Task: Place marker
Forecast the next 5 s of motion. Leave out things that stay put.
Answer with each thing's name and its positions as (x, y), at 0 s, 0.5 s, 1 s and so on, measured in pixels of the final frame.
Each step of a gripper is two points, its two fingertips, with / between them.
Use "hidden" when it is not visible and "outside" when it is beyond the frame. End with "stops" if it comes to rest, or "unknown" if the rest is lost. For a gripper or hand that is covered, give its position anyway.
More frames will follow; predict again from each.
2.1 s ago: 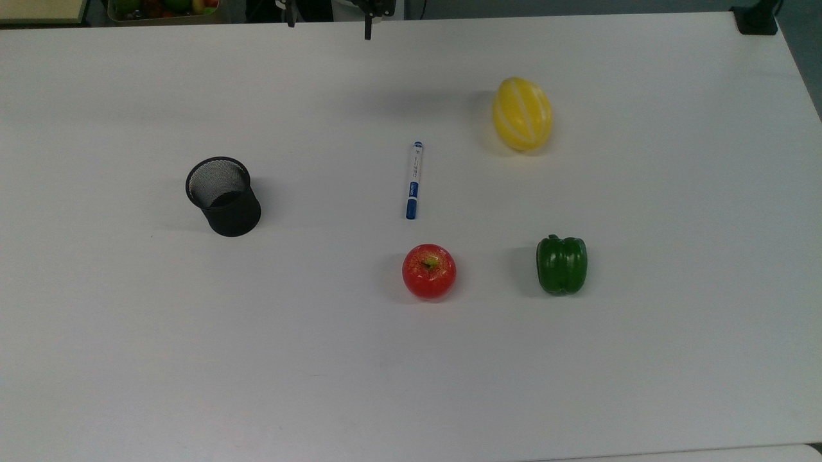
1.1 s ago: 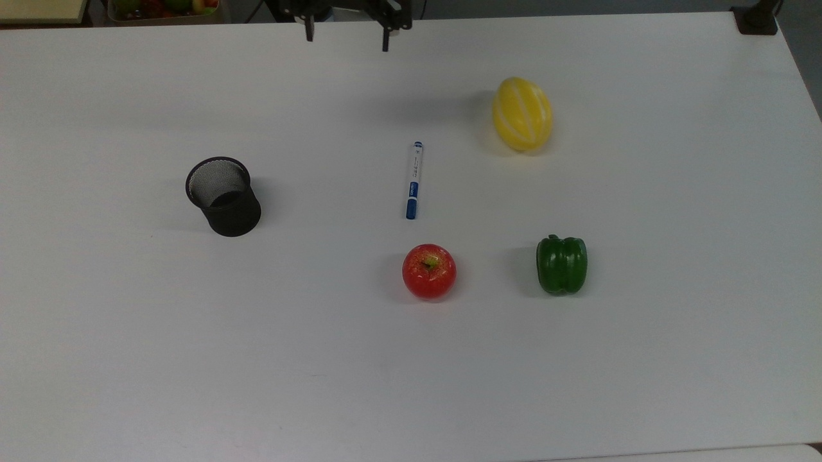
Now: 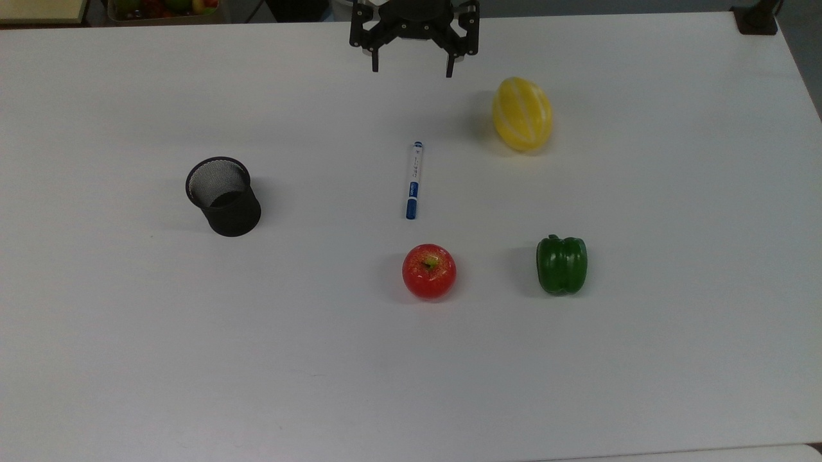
blue and white marker: (414, 180) (414, 180) (414, 180) (414, 180) (414, 180) (414, 180) (413, 180) (410, 180) (409, 174) (393, 139) (366, 87)
gripper: (378, 66)/(445, 71) (381, 105)/(445, 111) (384, 143)/(443, 148) (382, 164)/(438, 169) (380, 188)/(433, 194) (384, 200)/(426, 207) (395, 203)/(420, 207) (402, 205)/(413, 206) (402, 204)/(412, 206) (393, 163)/(404, 165) (354, 106)/(366, 109)

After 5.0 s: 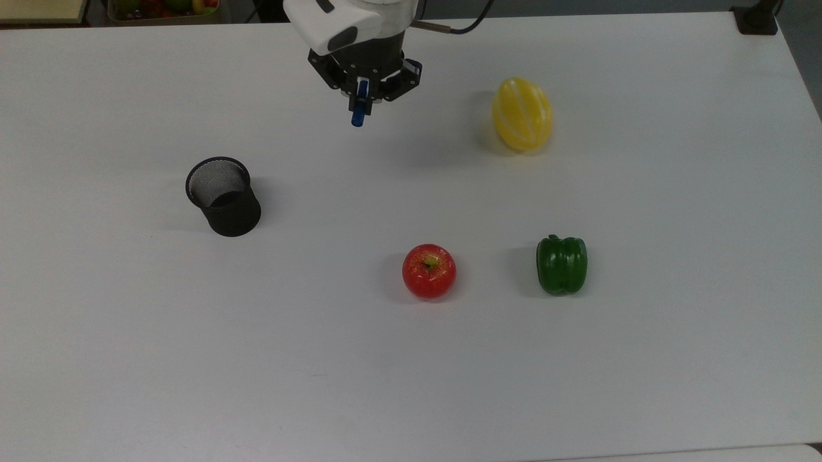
blue and white marker: (365, 83) (363, 81) (355, 80) (258, 87) (209, 123) (185, 153) (196, 176) (202, 190) (207, 194) (218, 201) (221, 199)
gripper: (353, 106)/(365, 108) (354, 105)/(366, 108) (344, 105)/(357, 107) (240, 113)/(252, 115) (189, 149)/(201, 152) (164, 179)/(177, 183) (179, 203)/(190, 206) (183, 214)/(194, 218) (186, 214)/(197, 218) (173, 208)/(213, 219) (169, 202)/(230, 218)

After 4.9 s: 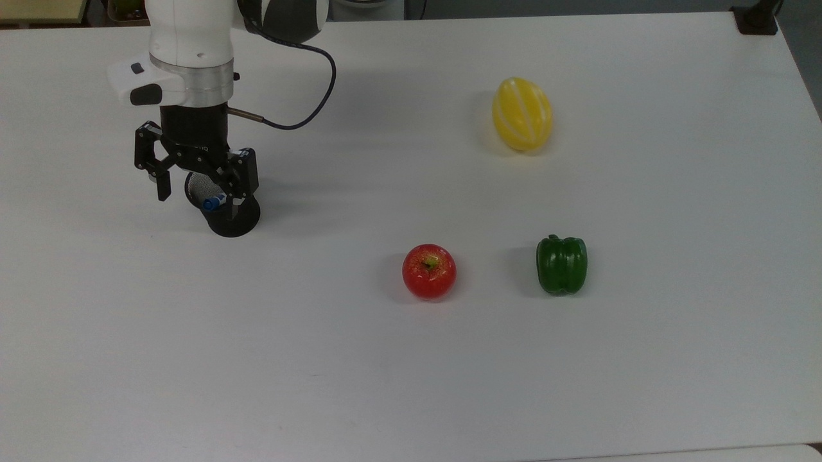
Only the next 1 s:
gripper: (167, 201)/(229, 218) (208, 201)/(274, 214) (309, 114)/(378, 119)

